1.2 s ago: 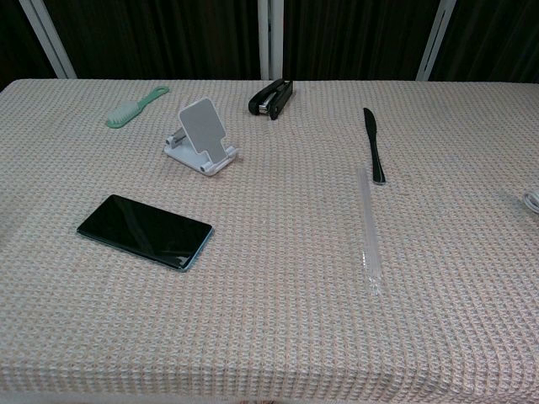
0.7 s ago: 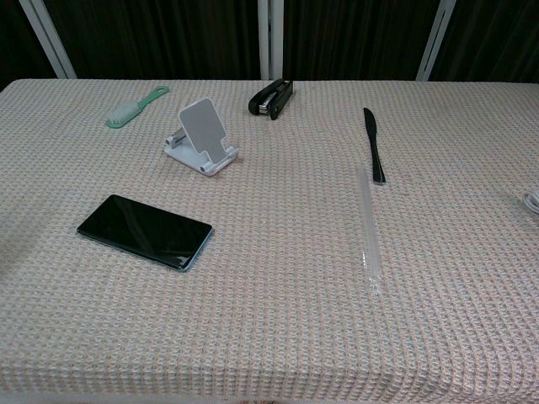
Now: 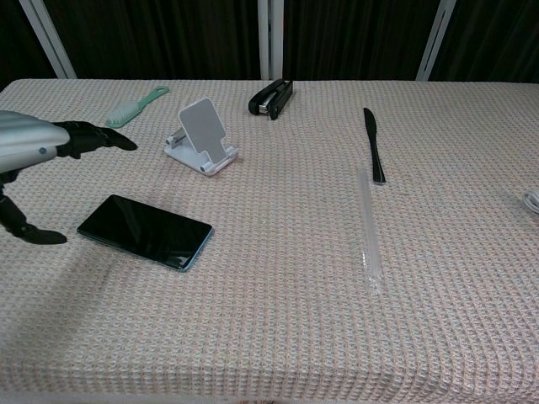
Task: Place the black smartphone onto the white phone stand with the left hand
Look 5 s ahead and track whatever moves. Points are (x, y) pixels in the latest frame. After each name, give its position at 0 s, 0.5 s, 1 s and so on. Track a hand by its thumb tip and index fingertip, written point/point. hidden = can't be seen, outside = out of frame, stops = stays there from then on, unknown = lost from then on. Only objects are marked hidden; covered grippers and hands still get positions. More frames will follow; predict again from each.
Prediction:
black smartphone: (146, 231) (146, 231) (146, 231) (146, 231) (146, 230) (147, 225) (141, 203) (112, 119) (122, 61) (161, 60) (179, 81)
left robot hand: (66, 240)/(136, 148) (108, 258)/(171, 185) (121, 256)/(177, 195) (127, 258)/(176, 206) (130, 256)/(174, 210) (131, 250)/(175, 204) (124, 230)/(169, 182) (90, 142)/(142, 97) (95, 77)/(151, 41) (137, 75)/(186, 46) (159, 97)/(204, 70)

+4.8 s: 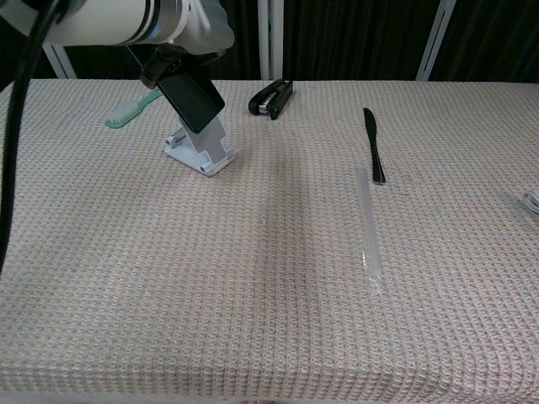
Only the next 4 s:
black smartphone: (173, 72) (190, 94) (194, 93) (194, 104) (193, 109) stops
left robot hand: (152, 87)/(198, 61) (171, 113)/(212, 84) (175, 114)/(216, 85) (174, 124)/(217, 97) (173, 129)/(218, 103) (177, 135)/(231, 108) (184, 141)/(268, 106) (187, 123)/(281, 56) outside

